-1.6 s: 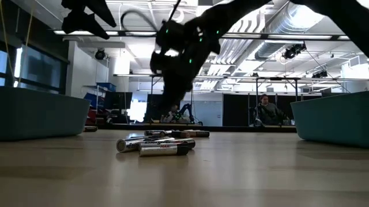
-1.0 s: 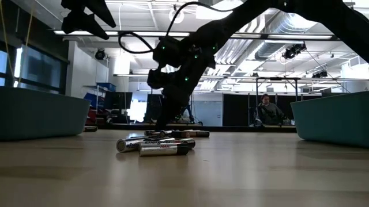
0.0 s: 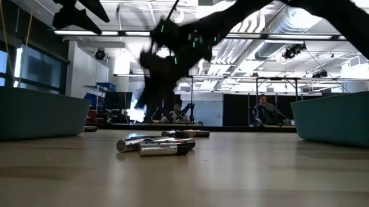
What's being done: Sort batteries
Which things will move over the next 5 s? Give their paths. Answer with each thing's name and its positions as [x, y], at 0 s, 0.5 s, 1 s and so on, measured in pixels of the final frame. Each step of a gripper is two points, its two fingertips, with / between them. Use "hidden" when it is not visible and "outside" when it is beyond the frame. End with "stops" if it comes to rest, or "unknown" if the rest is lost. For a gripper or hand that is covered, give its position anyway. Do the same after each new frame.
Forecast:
black and silver battery: [140, 108] hidden hidden hidden hidden hidden hidden hidden [73, 30] [13, 83] hidden
robot's left gripper: [102, 33]/[109, 22] outside outside outside outside outside outside outside [81, 32]/[82, 30] [25, 84]/[27, 83] [39, 97]/[41, 97]
robot's right gripper: [136, 105]/[136, 106] outside outside outside outside outside outside outside outside/[148, 15] stops

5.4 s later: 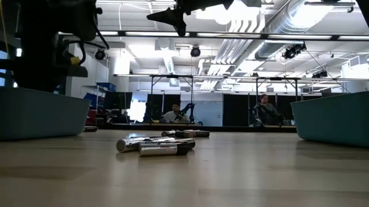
black and silver battery: [171, 134] [171, 134] [171, 134] [171, 134] [171, 134] [176, 134] [176, 134] [179, 135] [169, 132] [115, 47] hidden
black and copper battery: [185, 135] [185, 135] [185, 135] [185, 135] [185, 135] [185, 135] [186, 135] [190, 135] [192, 135] [208, 136] [216, 136]
robot's left gripper: [39, 111]/[42, 111] [27, 128]/[30, 128] [31, 122]/[42, 123] [58, 88]/[72, 83] [82, 68]/[92, 61] [84, 67]/[94, 60] [84, 67]/[94, 60] [84, 67]/[94, 60] [84, 67]/[93, 59] [96, 29]/[101, 15] outside
robot's right gripper: outside/[148, 15] outside/[148, 15] outside/[148, 15] [167, 22]/[170, 38] [178, 102]/[173, 106] [177, 136]/[168, 132] [177, 127]/[169, 124] [182, 136]/[176, 135] [170, 133]/[170, 133] [117, 46]/[117, 47] outside

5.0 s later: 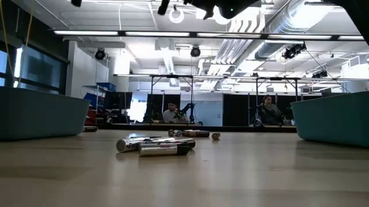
black and copper battery: [216, 136] [209, 136] [203, 136] stops
robot's left gripper: outside outside outside outside outside [111, 15]/[112, 13] [29, 67]/[31, 66] [4, 105]/[8, 104] [17, 123]/[21, 122] [17, 125]/[22, 125] [14, 125]/[26, 124]

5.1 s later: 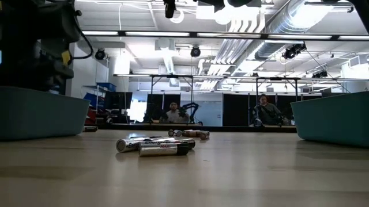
silver battery: [171, 133] [171, 133] [171, 133] [171, 133] [155, 132] [132, 132] [108, 131] [95, 131] [91, 130] [89, 129] [88, 129]
silver battery: [178, 133] [178, 133] [178, 133] [178, 133] [177, 133] [176, 133] [176, 133] [176, 133] [176, 133] [177, 133] [166, 115]
black and copper battery: [198, 134] [198, 134] [198, 134] [198, 134] [198, 134] [198, 134] [198, 134] [198, 134] [198, 134] [205, 134] [216, 134]
robot's left gripper: [16, 121]/[28, 119] [69, 62]/[76, 55] [112, 32]/[117, 22] [113, 33]/[117, 25] [113, 33]/[117, 24] [112, 33]/[117, 24] [112, 31]/[116, 22] [112, 31]/[116, 22] [113, 32]/[117, 23] [113, 32]/[117, 24] [109, 36]/[114, 28]
robot's right gripper: outside [169, 29]/[167, 40] [171, 110]/[168, 110] [173, 130]/[171, 130] [158, 119]/[161, 125] [140, 109]/[139, 108] [118, 130]/[122, 131] [141, 110]/[144, 112] [177, 119]/[185, 123] [172, 134]/[183, 136] [173, 132]/[175, 133]

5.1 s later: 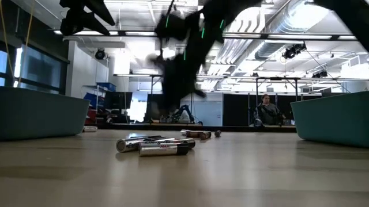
silver battery: [164, 111] hidden hidden hidden hidden hidden [74, 37] [44, 68] hidden hidden hidden
black and copper battery: [218, 134] [226, 134] [235, 134] [242, 135] [246, 135] stops
robot's left gripper: [110, 34]/[114, 25] outside outside outside outside outside outside [33, 87]/[36, 86] [24, 112]/[28, 112] [18, 124]/[22, 124] [9, 122]/[22, 124]
robot's right gripper: [163, 110]/[164, 111] outside outside outside outside outside outside outside stops

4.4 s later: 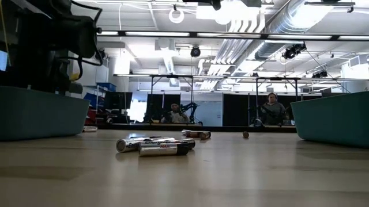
black and silver battery: [188, 132] [188, 132] [188, 132] [188, 132] [182, 115] [177, 97] [172, 83] hidden hidden hidden hidden
robot's left gripper: [18, 124]/[22, 124] [12, 123]/[23, 125] [48, 81]/[59, 78] [104, 39]/[110, 32] [105, 41]/[111, 34] [105, 42]/[111, 34] [121, 26]/[122, 18] [146, 10]/outside [146, 8]/outside [144, 7]/[144, 3] [144, 10]/outside
robot's right gripper: outside outside outside/[189, 13] [189, 115]/[199, 119] [187, 128]/[195, 130] [192, 138]/[195, 138] [165, 61]/[165, 62] [147, 9]/[147, 10] stops

